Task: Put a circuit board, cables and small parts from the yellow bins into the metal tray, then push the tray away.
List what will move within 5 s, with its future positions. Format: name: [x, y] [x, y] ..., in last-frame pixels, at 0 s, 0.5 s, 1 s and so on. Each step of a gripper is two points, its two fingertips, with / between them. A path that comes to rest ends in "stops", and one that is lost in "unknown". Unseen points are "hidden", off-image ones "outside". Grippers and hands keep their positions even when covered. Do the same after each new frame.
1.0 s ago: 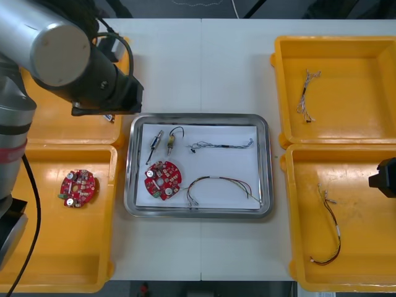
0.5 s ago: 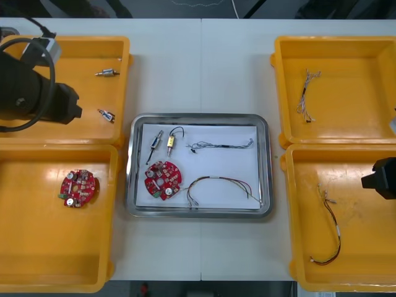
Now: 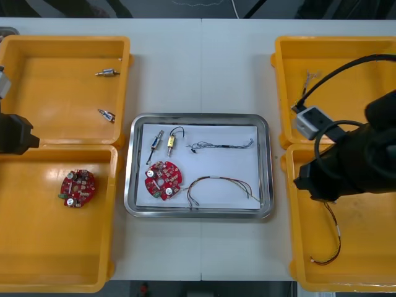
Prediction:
metal tray: [199, 165] [199, 165] [199, 165] [199, 165] [198, 165] [197, 163] [195, 157] [195, 141] [195, 120] [199, 99] [203, 82]
robot's left gripper: [35, 145]/[10, 146] [26, 164]/[1, 166] [28, 168]/[3, 169] [22, 165]/outside [19, 163]/outside stops
robot's right gripper: [295, 184]/[313, 171] [246, 195]/[255, 173] [206, 215]/[207, 192] [204, 226]/[203, 204] [200, 222]/[199, 201] [201, 218]/[201, 209] [200, 209]/[199, 202] [200, 190]/[200, 184] [199, 166]/[199, 161] [200, 141]/[200, 137] [206, 124]/[206, 120]

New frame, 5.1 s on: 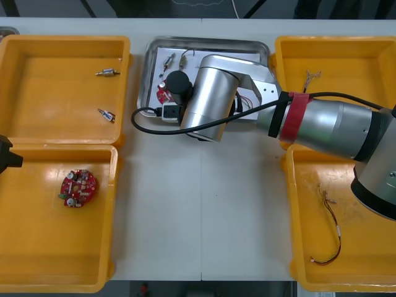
metal tray: [204, 79] [199, 70] [197, 62] [200, 59] stops
robot's right gripper: [205, 121]/[206, 117] [201, 112]/[201, 107] [199, 102]/[199, 97] [201, 102]/[202, 92] [199, 111]/[201, 92] [214, 134]/[219, 113] [229, 139]/[243, 120] [284, 142]/[305, 134] [347, 155]/[373, 153] [366, 177]/[392, 179] [378, 184]/outside

